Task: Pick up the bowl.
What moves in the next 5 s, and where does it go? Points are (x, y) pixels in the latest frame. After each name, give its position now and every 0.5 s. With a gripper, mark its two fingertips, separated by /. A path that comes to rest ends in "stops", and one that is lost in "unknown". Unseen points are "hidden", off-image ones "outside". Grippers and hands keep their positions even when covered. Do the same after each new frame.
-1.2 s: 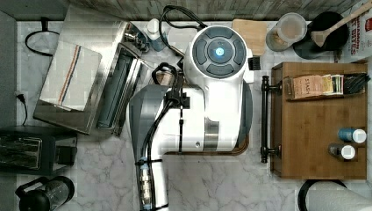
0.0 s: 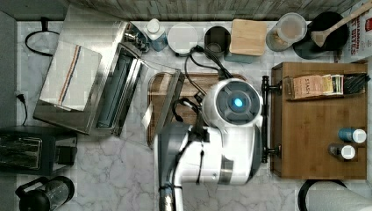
black bowl: hidden (226, 112) (226, 112) (226, 112) (226, 112) (226, 113) (227, 113) (228, 113) (225, 113) (218, 113) (203, 106)
gripper: (219, 116)/(213, 110) (246, 137)/(234, 118) (253, 148)/(240, 123) (251, 145)/(239, 121) (251, 150)/(242, 126) (253, 147)/(245, 124) (249, 150)/(240, 128) (245, 145)/(241, 135) (241, 144)/(240, 139) (235, 146)/(233, 142) (231, 133)/(228, 129)

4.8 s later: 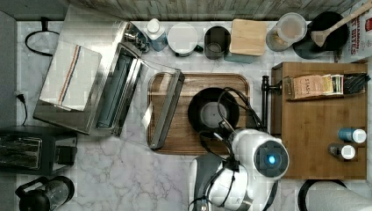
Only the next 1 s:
black bowl: (213, 112) (187, 95) (173, 95)
gripper: (236, 139)/(233, 135) (221, 112)/(217, 110) (212, 102)/(206, 101)

